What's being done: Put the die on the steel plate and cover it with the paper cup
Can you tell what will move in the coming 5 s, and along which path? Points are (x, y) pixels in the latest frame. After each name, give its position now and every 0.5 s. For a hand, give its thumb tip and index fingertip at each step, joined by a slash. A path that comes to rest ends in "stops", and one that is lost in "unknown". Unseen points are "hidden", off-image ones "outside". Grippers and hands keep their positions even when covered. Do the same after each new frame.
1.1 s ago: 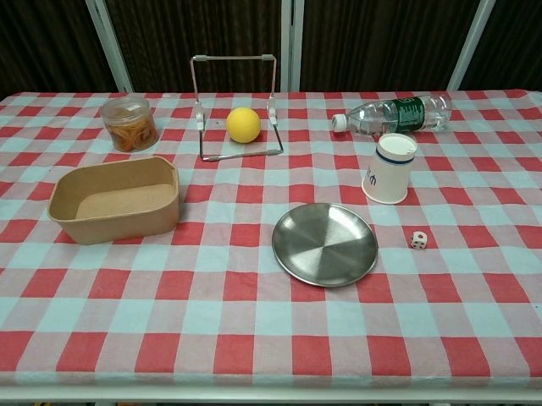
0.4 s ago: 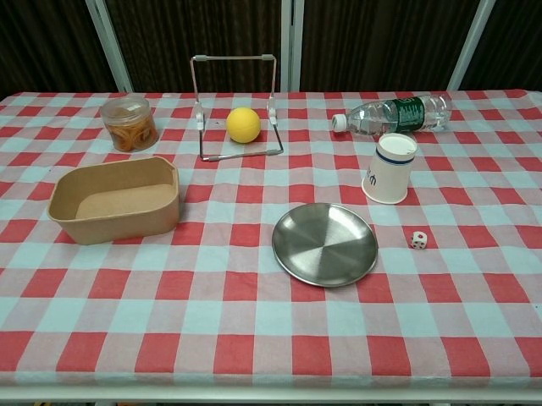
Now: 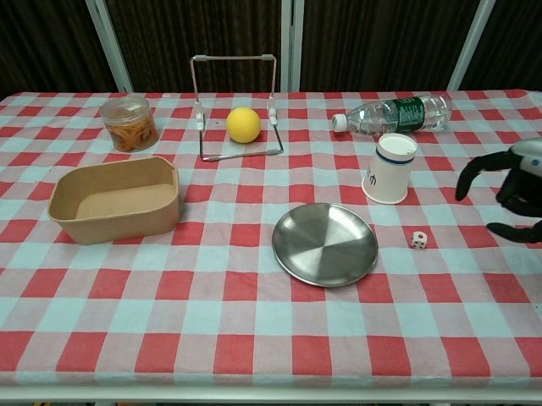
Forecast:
white die: (418, 240) (418, 240) (418, 240) (391, 228) (347, 232) (316, 241) (316, 241) (316, 241) (316, 241) (316, 241) hidden
white paper cup with blue stripe: (390, 169) (390, 169) (390, 169) (390, 169) (390, 169) (390, 169) (390, 169) (389, 169) (384, 159) (349, 205) (329, 220)
black and silver robot hand: (488, 226)/(458, 198) (446, 243)/(424, 223) (425, 248)/(409, 234) (396, 238)/(381, 225) (366, 224)/(359, 206) (362, 203)/(370, 173) (432, 148)/(419, 89) (407, 172)/(396, 129) (393, 159)/(385, 125) (365, 207)/(338, 166) (344, 223)/(318, 185)

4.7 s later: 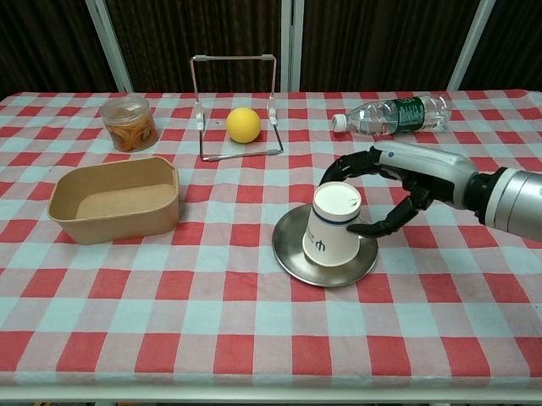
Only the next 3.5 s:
white paper cup with blue stripe: (333, 225) (326, 217) (328, 215) (324, 225) (320, 233) (319, 236) (325, 212) (336, 161)
black and silver robot hand: (348, 228)/(320, 188) (340, 220)/(316, 182) (342, 218)/(317, 181) (339, 229)/(311, 190) (337, 237)/(306, 197) (335, 240)/(305, 200) (342, 217)/(313, 175) (352, 166)/(331, 123)

